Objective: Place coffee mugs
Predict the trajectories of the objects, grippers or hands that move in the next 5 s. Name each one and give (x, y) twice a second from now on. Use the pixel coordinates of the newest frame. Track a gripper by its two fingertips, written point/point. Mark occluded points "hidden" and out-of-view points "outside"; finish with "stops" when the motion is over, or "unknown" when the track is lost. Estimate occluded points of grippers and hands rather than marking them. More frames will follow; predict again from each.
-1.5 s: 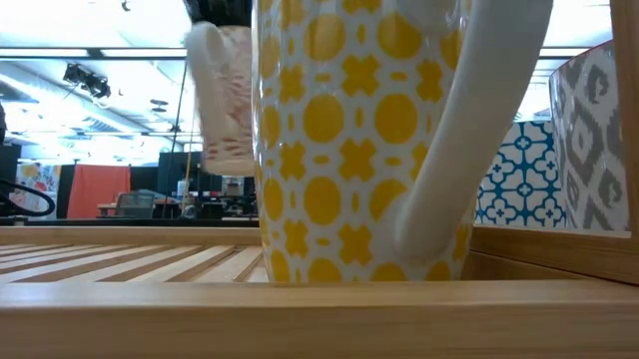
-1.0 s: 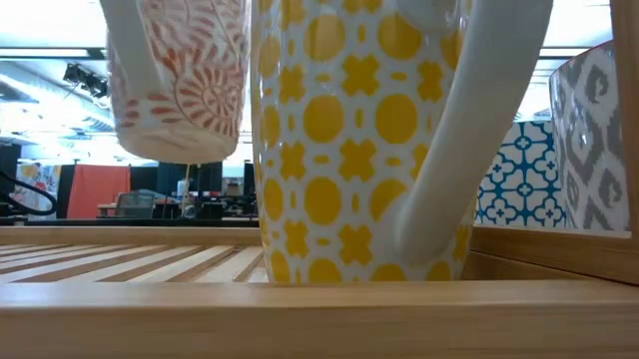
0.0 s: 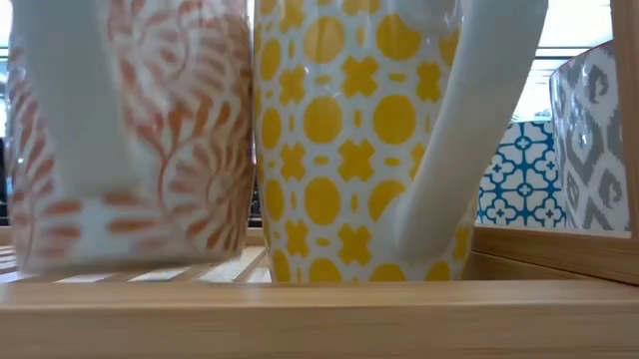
orange floral mug: (126, 116) (117, 116) (109, 117) (100, 114) (90, 104) (86, 104) (84, 114) (94, 140) stops

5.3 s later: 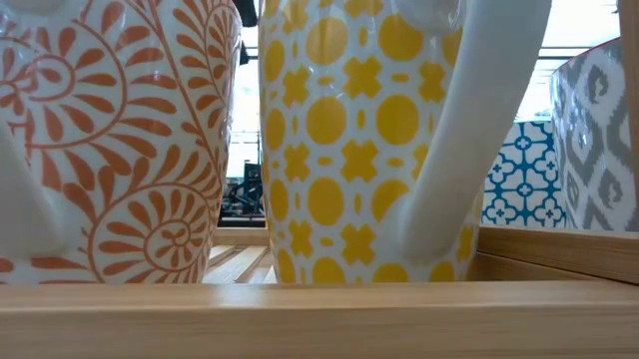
black robot gripper: (205, 45)/(245, 62) (414, 115)/(504, 115) (446, 129)/(519, 127) (477, 144)/(533, 139) (495, 144)/(524, 141) (497, 139)/(524, 137) (497, 130)/(524, 128) outside outside outside outside

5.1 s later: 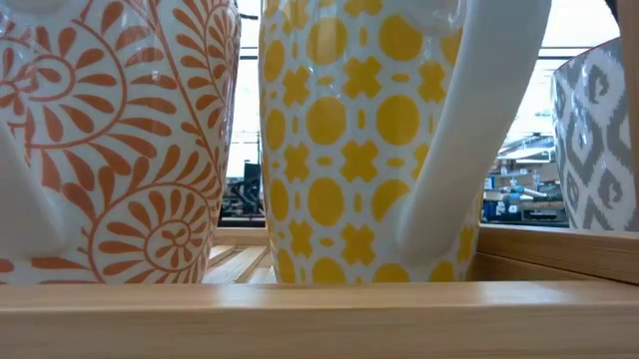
black robot gripper: outside outside outside outside outside outside outside (283, 122)/(343, 122) (275, 151)/(333, 151) (270, 163)/(326, 163) (271, 164)/(322, 164)

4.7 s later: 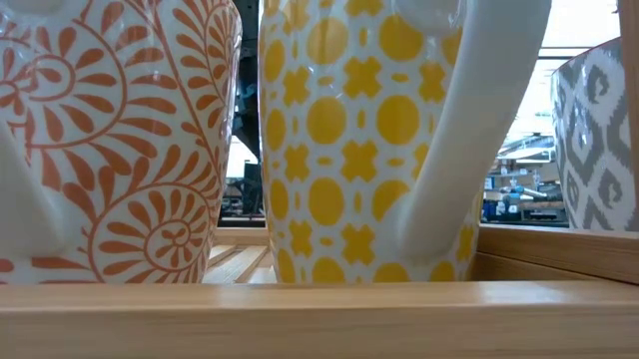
orange floral mug: (94, 140) (94, 140) (94, 140) (94, 140) (94, 140) (94, 140) (94, 140) (94, 140) (94, 140) (113, 140) (113, 140)
black robot gripper: (270, 166)/(324, 166) (272, 163)/(321, 163) (273, 160)/(316, 160) (271, 136)/(309, 136) (268, 62)/(298, 62) outside outside outside outside outside outside

